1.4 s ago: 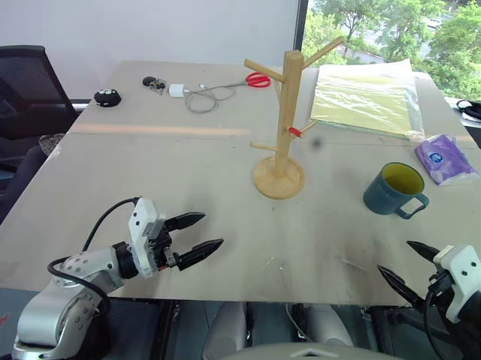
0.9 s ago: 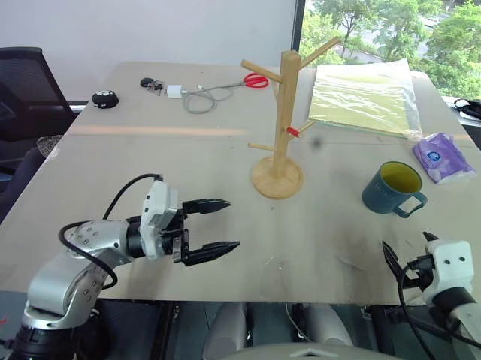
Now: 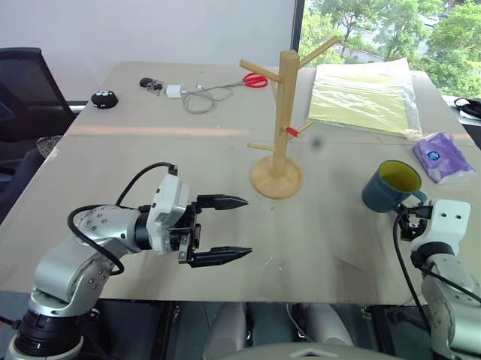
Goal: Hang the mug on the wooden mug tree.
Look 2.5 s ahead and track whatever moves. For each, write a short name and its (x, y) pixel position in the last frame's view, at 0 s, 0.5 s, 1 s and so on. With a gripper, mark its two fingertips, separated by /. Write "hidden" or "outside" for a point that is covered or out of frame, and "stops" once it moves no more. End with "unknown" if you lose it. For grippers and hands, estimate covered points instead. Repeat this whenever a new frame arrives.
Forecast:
teal mug with yellow-green interior: (393, 187) (362, 178) (324, 170) (289, 160) (283, 158) (283, 157)
left gripper: (248, 202)/(253, 250) (230, 196)/(239, 239) (209, 188)/(222, 226) (195, 183)/(212, 218) (200, 184)/(219, 216) (203, 205)/(220, 234)
right gripper: (398, 207)/(414, 207) (372, 184)/(382, 182) (338, 157)/(345, 154) (307, 137)/(311, 131) (298, 141)/(310, 121) (355, 213)/(375, 187)

